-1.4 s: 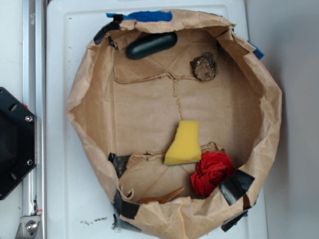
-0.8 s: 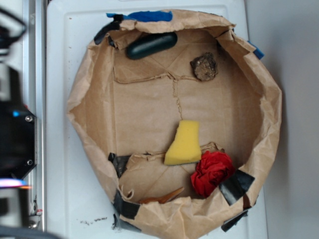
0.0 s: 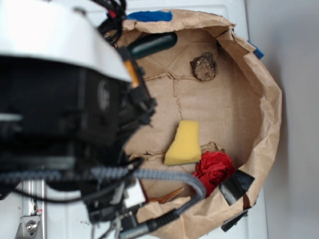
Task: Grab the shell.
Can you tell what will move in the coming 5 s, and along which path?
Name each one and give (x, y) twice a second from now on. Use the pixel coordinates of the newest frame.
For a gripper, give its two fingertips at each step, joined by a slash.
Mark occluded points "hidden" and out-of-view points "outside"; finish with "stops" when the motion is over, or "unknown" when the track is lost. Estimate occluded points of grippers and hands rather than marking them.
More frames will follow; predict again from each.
black robot gripper: (97, 149)/(129, 186) (110, 143)/(141, 180) (122, 137)/(154, 174) (123, 126)/(152, 162) (125, 115)/(151, 149) (128, 117)/(153, 149) (132, 126)/(156, 157) (137, 132)/(160, 161) (139, 137)/(162, 162) (134, 158)/(157, 183) (129, 179)/(152, 204)

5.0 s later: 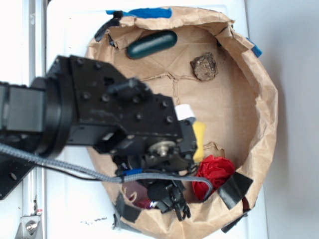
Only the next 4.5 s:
orange-brown spiral shell: (159, 199) (159, 199) (159, 199) (159, 199) (159, 199) (157, 198) (154, 197) (152, 196) (167, 176) (176, 143)
brown rock: (204, 67) (204, 67) (204, 67) (204, 67) (204, 67) (203, 69) (201, 72) (199, 74) hidden hidden
black robot gripper: (129, 179)/(152, 204) (131, 182)/(154, 206) (134, 185)/(156, 207) (136, 189)/(160, 211) (140, 193)/(165, 215) (139, 192)/(164, 209) (140, 193)/(161, 204) (142, 195)/(159, 203) (160, 168)/(177, 180) (171, 132)/(188, 147)

